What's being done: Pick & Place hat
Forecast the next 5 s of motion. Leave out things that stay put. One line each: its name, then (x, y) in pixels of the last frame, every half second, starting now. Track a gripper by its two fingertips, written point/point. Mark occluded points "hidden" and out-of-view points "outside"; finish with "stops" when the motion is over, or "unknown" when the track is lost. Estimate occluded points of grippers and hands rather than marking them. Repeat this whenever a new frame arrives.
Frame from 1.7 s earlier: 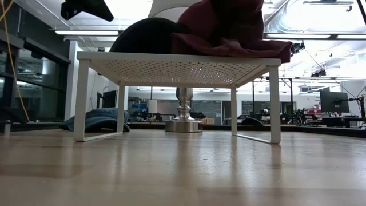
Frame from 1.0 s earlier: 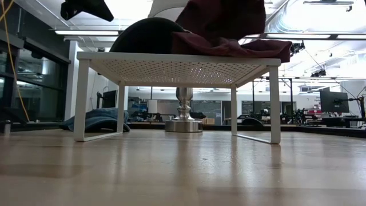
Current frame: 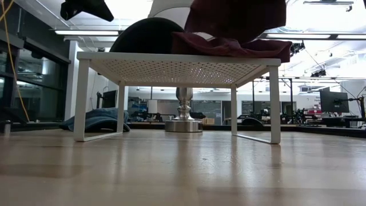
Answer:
maroon bucket hat: (237, 11) (237, 17) (237, 23) (236, 24) (235, 26) (233, 30) stops
robot's left gripper: (113, 19)/(113, 19) (113, 19)/(113, 19) (113, 19)/(113, 19) (113, 19)/(113, 19) (113, 19)/(113, 19) (113, 19)/(113, 19) (113, 19)/(113, 19) (113, 19)/(113, 19) (112, 18)/(112, 18) (113, 19)/(113, 19) (104, 30)/(104, 30)
robot's right gripper: (224, 23)/(224, 23) (221, 29)/(221, 29) (223, 47)/(223, 47) (220, 42)/(220, 42) (216, 42)/(216, 42) (214, 53)/(214, 53) (212, 40)/(221, 44) (187, 2)/(194, 11) (176, 4)/(176, 4) (187, 15)/(187, 15) outside

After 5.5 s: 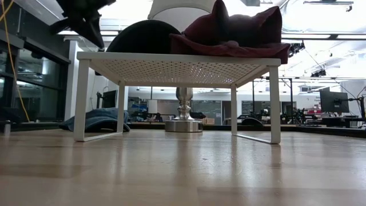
robot's left gripper: (104, 46)/(104, 46) (100, 63)/(104, 62) (100, 69)/(108, 67) (98, 75)/(106, 74) (104, 92)/(114, 90) (98, 107)/(114, 104) (95, 113)/(111, 111) (92, 123)/(108, 122) (86, 131)/(103, 132) (91, 132)/(96, 132) (94, 128)/(94, 128)
robot's right gripper: outside (280, 5)/(280, 5) (295, 21)/(295, 24) (297, 28)/(296, 31) (288, 31)/(287, 34) (280, 35)/(280, 38) (278, 37)/(278, 40) (278, 37)/(279, 40) stops

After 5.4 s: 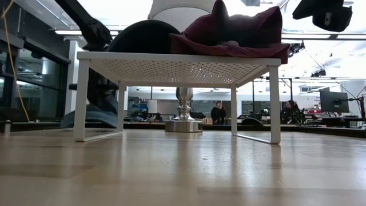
blue denim cap: (93, 114) (90, 101) (84, 88) (78, 76) (72, 67) (76, 60) (88, 57) (98, 49) (105, 32) (116, 16) (127, 14)
robot's left gripper: (96, 112)/(96, 112) (94, 99)/(94, 99) (90, 85)/(90, 85) (85, 74)/(85, 74) (82, 62)/(82, 62) (77, 61)/(77, 61) (95, 55)/(96, 54) (100, 44)/(101, 44) (106, 24)/(107, 24) (114, 10)/(115, 9) (133, 7)/(133, 7)
robot's right gripper: (280, 37)/(281, 38) (283, 37)/(283, 38) (284, 36)/(284, 37) (287, 36)/(286, 37) (287, 34)/(287, 36) (287, 33)/(287, 34) (287, 33)/(286, 34) (286, 33)/(286, 34) (286, 31)/(285, 32) stops

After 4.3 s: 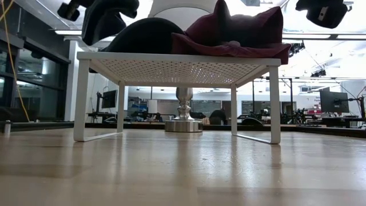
blue denim cap: (109, 17) (126, 14) (129, 14) (134, 18) (132, 14) (133, 14) (136, 20) (139, 26) (140, 29) (140, 32) (140, 35)
robot's left gripper: (110, 12)/(110, 12) (129, 6)/(129, 6) (136, 5)/(136, 5) (135, 15)/(135, 14) (134, 10)/(134, 10) (141, 15)/(141, 15) (145, 22)/(145, 22) (142, 28)/(142, 28) (144, 32)/(145, 32) (146, 38)/(146, 38) (145, 40)/(147, 39)

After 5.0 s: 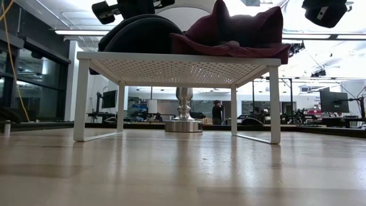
robot's left gripper: (145, 40)/(147, 39) (142, 40)/(150, 37) (140, 35)/(148, 31) (136, 25)/(143, 21) (137, 15)/(143, 9) outside outside (110, 4)/outside (99, 18)/(101, 12) (96, 36)/(97, 31) (86, 34)/(87, 28)
robot's right gripper: (289, 29)/(289, 30) (289, 29)/(289, 30) (291, 28)/(290, 30) (291, 29)/(291, 30) (291, 29)/(291, 30) (288, 25)/(287, 26) (287, 5)/(287, 7) outside/(276, 0) (270, 3)/(270, 4) outside/(249, 0) outside

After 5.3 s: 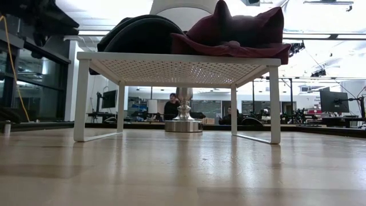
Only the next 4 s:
robot's left gripper: (79, 30)/(80, 25) (83, 44)/(83, 38) (85, 57)/(86, 51) (92, 67)/(93, 61) (89, 77)/(91, 72) (95, 59)/(94, 54) (96, 53)/(94, 48) stops
robot's right gripper: outside outside (256, 26)/(255, 27) (266, 39)/(266, 40) (276, 46)/(276, 47) (278, 51)/(277, 52) stops

